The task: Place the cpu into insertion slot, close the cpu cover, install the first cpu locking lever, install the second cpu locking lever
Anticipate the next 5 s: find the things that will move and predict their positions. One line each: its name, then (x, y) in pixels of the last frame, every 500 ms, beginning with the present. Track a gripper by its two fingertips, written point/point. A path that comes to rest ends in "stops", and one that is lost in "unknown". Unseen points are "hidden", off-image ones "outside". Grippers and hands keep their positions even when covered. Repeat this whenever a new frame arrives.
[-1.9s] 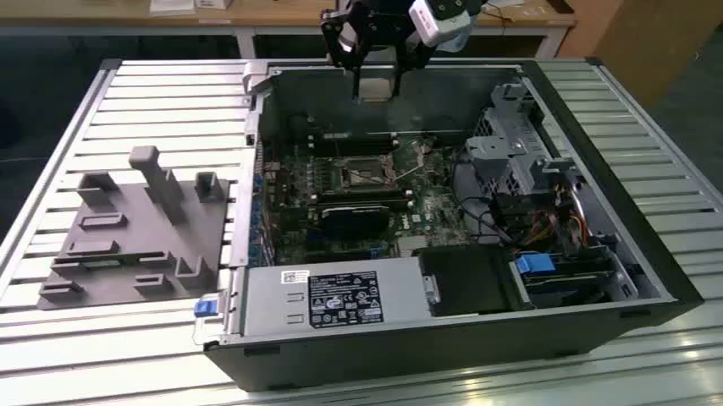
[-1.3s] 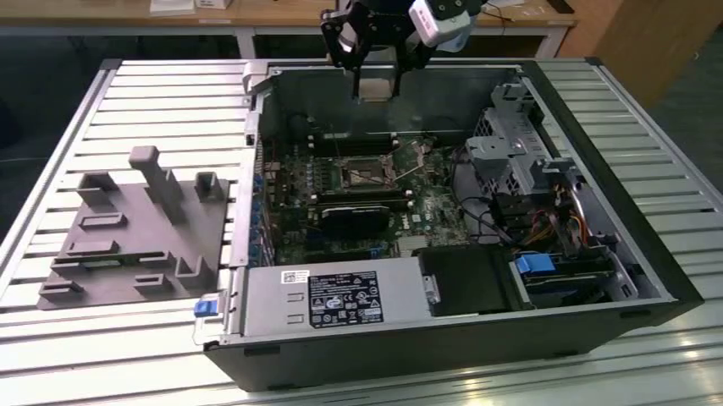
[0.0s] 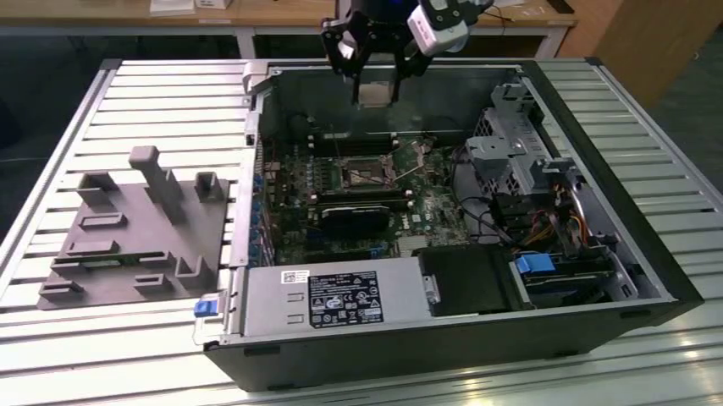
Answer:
silver CPU chip: (374, 96) (374, 98) (374, 100) (374, 103) (374, 105) (374, 107) (374, 109) (373, 112) (373, 115) stops
gripper: (392, 97)/(359, 97) (392, 99)/(359, 99) (391, 101)/(359, 101) (391, 104)/(359, 104) (391, 107)/(358, 106) (390, 109)/(358, 108) (390, 111)/(358, 111) (389, 115)/(358, 115) (389, 118)/(358, 118) stops

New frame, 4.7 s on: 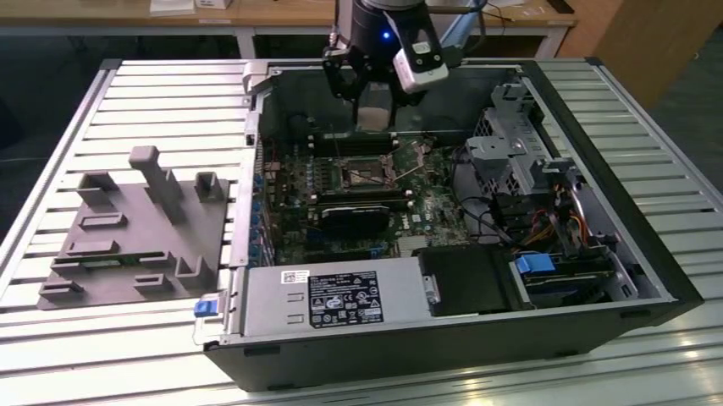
gripper: (390, 122)/(359, 119) (391, 124)/(360, 119) (392, 126)/(362, 119) (392, 128)/(363, 119) (393, 130)/(365, 119) (393, 132)/(366, 120) (393, 134)/(368, 120) (393, 135)/(370, 120) stops

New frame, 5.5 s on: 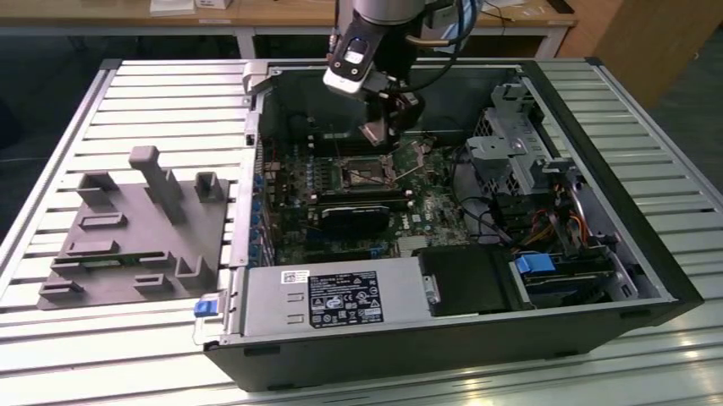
silver CPU chip: (377, 132) (378, 133) (378, 135) (378, 136) (378, 138) (377, 141) (375, 144) (374, 146) (374, 149) (374, 152) (373, 155)
gripper: (392, 142)/(377, 123) (391, 144)/(378, 124) (390, 146)/(380, 125) (389, 149)/(382, 128) (388, 152)/(382, 130) (385, 155)/(380, 134) (383, 159)/(378, 137) (382, 161)/(377, 140) (382, 163)/(377, 142) (381, 166)/(376, 145) (380, 170)/(375, 149)

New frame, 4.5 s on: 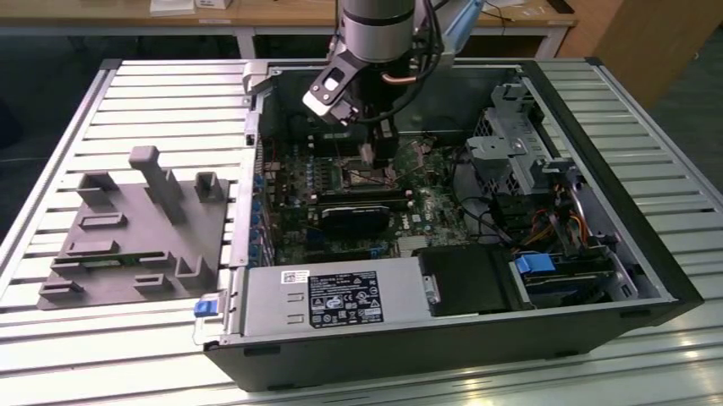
silver CPU chip: (374, 152) (373, 155) (372, 158) (371, 160) (369, 162) (368, 163) (367, 165) stops
gripper: (381, 166)/(376, 145) (380, 170)/(375, 149) (379, 171)/(374, 150) (376, 171)/(371, 151) (374, 174)/(370, 154) (373, 176)/(369, 156) (372, 177)/(368, 157) (371, 179)/(367, 159) stops

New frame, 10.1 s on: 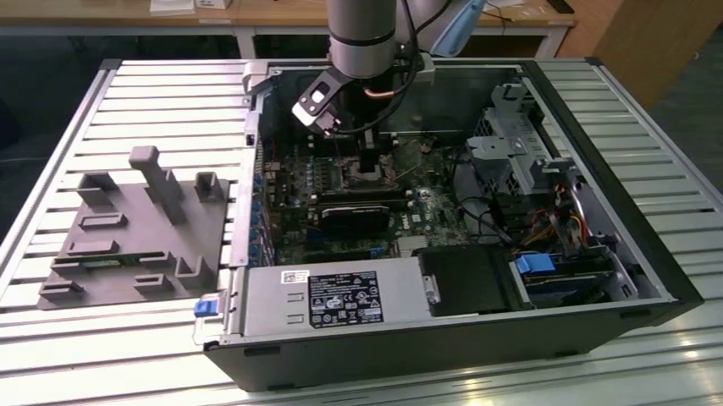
gripper: (369, 172)/(366, 154) (368, 168)/(367, 159) (368, 165)/(367, 163) (367, 164)/(367, 164) (362, 164)/(362, 164) (365, 164)/(365, 164) (372, 164)/(372, 164) (372, 161)/(372, 161) (373, 154)/(373, 154) stops

